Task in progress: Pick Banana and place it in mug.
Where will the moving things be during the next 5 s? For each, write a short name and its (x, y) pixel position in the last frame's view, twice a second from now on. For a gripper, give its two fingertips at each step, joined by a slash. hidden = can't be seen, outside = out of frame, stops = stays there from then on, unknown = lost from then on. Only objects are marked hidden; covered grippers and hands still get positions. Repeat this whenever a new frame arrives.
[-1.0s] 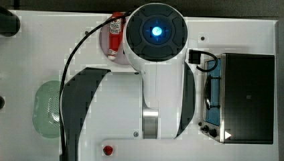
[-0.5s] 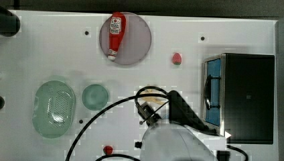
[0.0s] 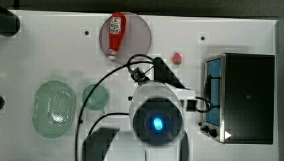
peeled yellow banana: hidden hidden hidden hidden hidden hidden hidden (113, 98) (91, 103) (97, 103) (100, 100)
gripper: (160, 100)/(142, 79) (157, 111)/(144, 95) (156, 102)/(144, 88) (152, 106)/(143, 95) (150, 97)/(145, 92) (149, 92)/(143, 86) (147, 102)/(141, 95) (90, 113)/(83, 105) (77, 111)/(72, 104) (95, 113)/(91, 106) (92, 113)/(84, 98)

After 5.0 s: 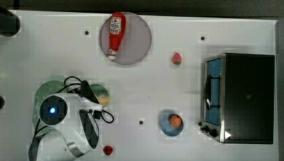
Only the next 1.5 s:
gripper: (92, 113)/(84, 98) (94, 111)/(84, 92) (123, 103)/(109, 78) (195, 119)/(181, 86)

